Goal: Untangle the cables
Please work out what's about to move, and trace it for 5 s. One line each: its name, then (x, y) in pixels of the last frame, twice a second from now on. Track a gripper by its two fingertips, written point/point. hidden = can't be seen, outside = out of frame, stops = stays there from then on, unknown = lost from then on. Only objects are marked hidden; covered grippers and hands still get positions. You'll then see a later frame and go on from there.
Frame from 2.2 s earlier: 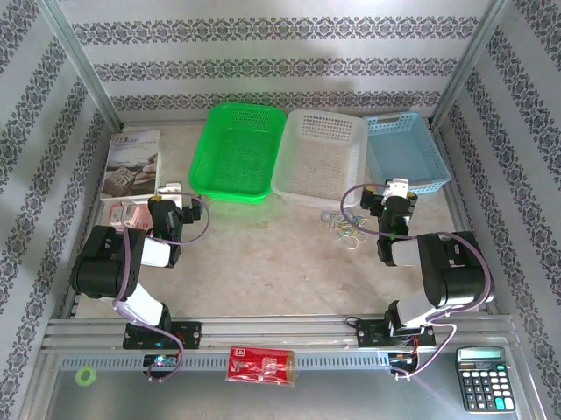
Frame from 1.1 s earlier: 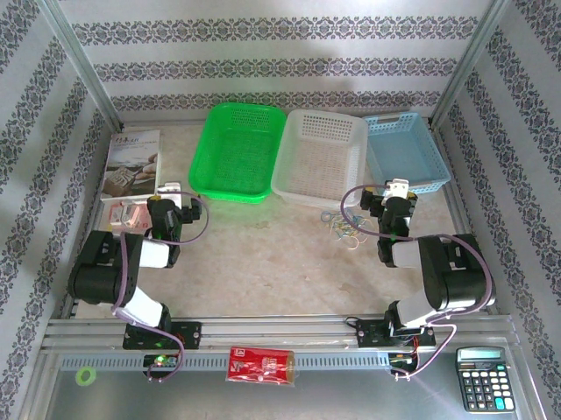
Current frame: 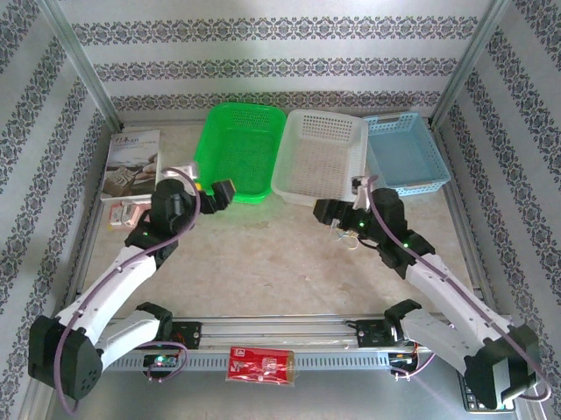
tangled bundle of thin cables: (345, 227) (345, 227) (345, 227) (345, 227) (345, 227) (345, 227) hidden (294, 247) stops
thin yellow cable: (347, 229) hidden (347, 229) (347, 229) (347, 229) (347, 229) hidden (289, 244) stops
thin blue cable: (343, 223) hidden (343, 223) (343, 223) (343, 223) (343, 223) hidden (294, 249) stops
thin white cable: (347, 232) (347, 232) (347, 232) (347, 232) (347, 232) (347, 232) hidden (297, 251) stops
robot's left gripper: (200, 185)/(228, 182) (223, 214)/(249, 212) (231, 209)/(257, 206) (238, 198)/(264, 194) (238, 196)/(263, 193) (226, 194)/(250, 192) (222, 195)/(247, 193) (212, 197)/(237, 194) (215, 209)/(239, 205) (220, 217)/(244, 214) (221, 218)/(244, 214)
robot's right gripper: (316, 203)/(336, 206) (306, 214)/(328, 220) (316, 188)/(336, 198) (320, 185)/(341, 195) (340, 208)/(364, 218) (329, 219)/(354, 226) (270, 247)/(293, 243) (285, 218)/(308, 217) (299, 254)/(311, 254) (284, 257)/(293, 257) (281, 257)/(290, 257)

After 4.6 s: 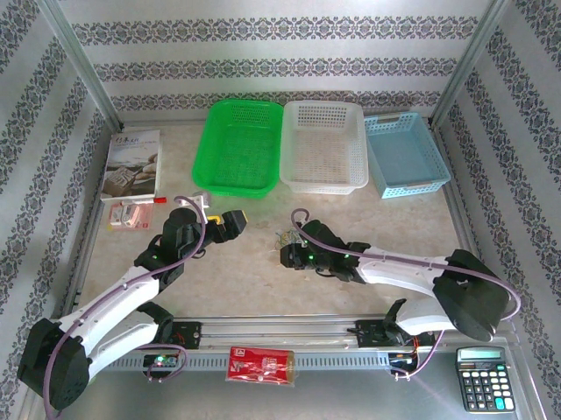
thin yellow cable: (289, 244) (289, 244) (288, 241) (288, 236) (288, 235) (288, 235) (288, 235) (291, 226) (291, 207) (291, 185) (290, 164)
robot's left gripper: (221, 218)/(244, 215) (221, 218)/(244, 214) (223, 218)/(246, 214) (253, 227)/(266, 226) (267, 230)/(276, 230) (270, 230)/(277, 229) (276, 229)/(277, 229) (278, 210)/(279, 210) (283, 206)/(283, 206) (285, 186)/(285, 186) (272, 157)/(272, 157)
robot's right gripper: (282, 255)/(292, 255) (283, 256)/(287, 256) (281, 239)/(281, 239) (280, 225)/(280, 225) (281, 225)/(282, 225) (281, 224)/(282, 224) (283, 225)/(283, 225) (300, 223)/(312, 226) (286, 228)/(304, 223) (286, 222)/(297, 220) (286, 232)/(299, 231)

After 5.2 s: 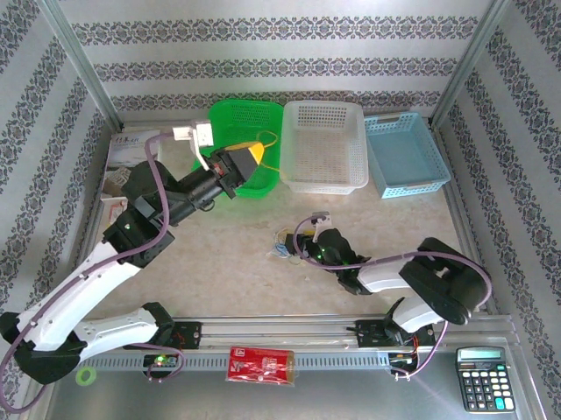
thin yellow cable: (270, 154) (258, 152) (246, 151) (251, 157) stops
robot's left gripper: (262, 146)/(262, 146) (235, 121)/(236, 121) (240, 134)/(240, 134) (236, 133)/(255, 132) (231, 148)/(254, 145) (240, 215)/(260, 214) (231, 225)/(252, 222) (232, 226)/(252, 222) (232, 224)/(253, 221) (232, 224)/(253, 221) (236, 225)/(257, 225)
robot's right gripper: (288, 234)/(303, 233) (301, 226)/(320, 226) (317, 229)/(341, 233) (317, 235)/(338, 237) (311, 236)/(326, 238) (305, 234)/(314, 236) (287, 240)/(297, 241) (284, 241)/(294, 242) (286, 244)/(296, 245) (290, 245)/(291, 245) (280, 231)/(280, 231)

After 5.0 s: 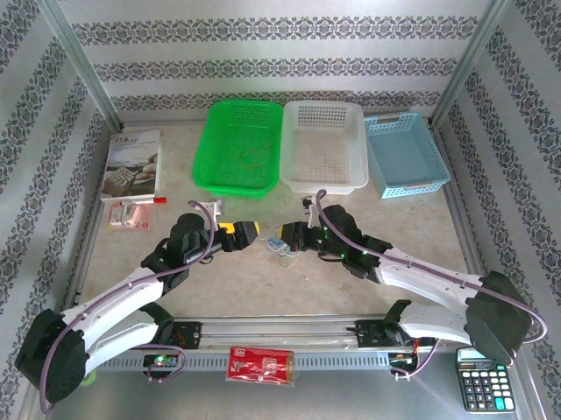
tangled bundle of thin cables: (282, 246) (280, 246) (280, 249) (278, 243) (278, 234) (282, 223) (285, 220) (273, 232) (268, 245) (264, 259) (264, 262)
thin blue cable: (279, 243) (277, 240) (273, 238) (271, 226) (274, 208) (284, 186) (288, 192) (272, 201) (275, 190) (284, 175) (304, 143)
thin white cable: (285, 247) (283, 247) (283, 249) (282, 241) (280, 231) (284, 221) (283, 218) (274, 228) (270, 243) (267, 257) (266, 260)
robot's left gripper: (236, 226)/(257, 226) (247, 236)/(269, 243) (256, 232)/(276, 240) (268, 237)/(282, 243) (265, 246)/(274, 249) (264, 248)/(272, 251) (259, 235)/(275, 242) (259, 224)/(279, 234) (270, 228)/(279, 232) (261, 245)/(269, 249) (261, 246)/(270, 250)
robot's right gripper: (279, 231)/(279, 231) (276, 224)/(276, 224) (274, 218)/(274, 218) (266, 205)/(267, 205) (275, 167)/(275, 168) (293, 131)/(293, 131) (287, 148)/(288, 148) (271, 166)/(271, 166) (265, 169)/(265, 169) (298, 118)/(298, 118) (331, 74)/(331, 74)

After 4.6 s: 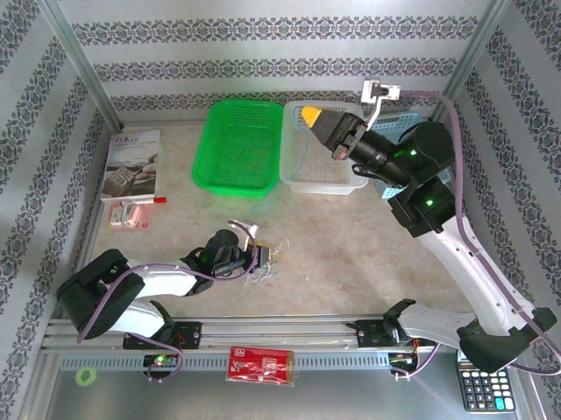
thin blue cable: (286, 171) (309, 136) (327, 114) (326, 138) (327, 154) stops
robot's left gripper: (261, 246)/(269, 249) (261, 245)/(272, 250) (259, 226)/(280, 236) (250, 216)/(274, 225) (245, 218)/(270, 225) (236, 226)/(261, 229) (237, 231)/(263, 234) (274, 223)/(289, 228) (278, 239)/(287, 243) (282, 243)/(283, 244) (282, 234)/(282, 234)
robot's right gripper: (304, 111)/(304, 111) (335, 69)/(335, 69) (345, 56)/(345, 56) (321, 99)/(326, 104) (323, 106)/(330, 112) (286, 187)/(296, 187) (293, 249)/(304, 248) (312, 239)/(323, 241) (321, 237)/(331, 241) (318, 238)/(328, 241) (313, 230)/(322, 234)

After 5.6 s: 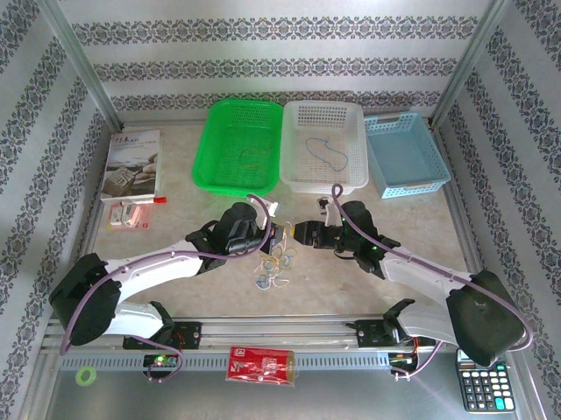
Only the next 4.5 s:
tangled bundle of thin cables: (274, 261) (275, 261) (281, 250) (292, 231) (287, 235) (289, 231) (290, 227) (286, 231) (280, 235) (273, 251)
thin white cable: (277, 255) (277, 254) (283, 242) (291, 221) (286, 223) (289, 210) (292, 197) (286, 201) (280, 208) (275, 217)
robot's left gripper: (284, 229)/(284, 229) (285, 229)/(286, 229) (277, 229)/(288, 234) (261, 223)/(282, 233) (269, 220)/(290, 232) (279, 229)/(285, 232) (275, 238)/(280, 241) (268, 225)/(286, 235) (275, 208)/(296, 221) (278, 231)/(284, 234)
robot's right gripper: (291, 230)/(299, 232) (288, 228)/(293, 229) (295, 217)/(295, 217) (293, 201)/(293, 201) (284, 208)/(284, 208) (288, 190)/(289, 190) (304, 154)/(304, 154) (303, 155)/(303, 155) (286, 171)/(286, 171) (285, 163)/(285, 163)

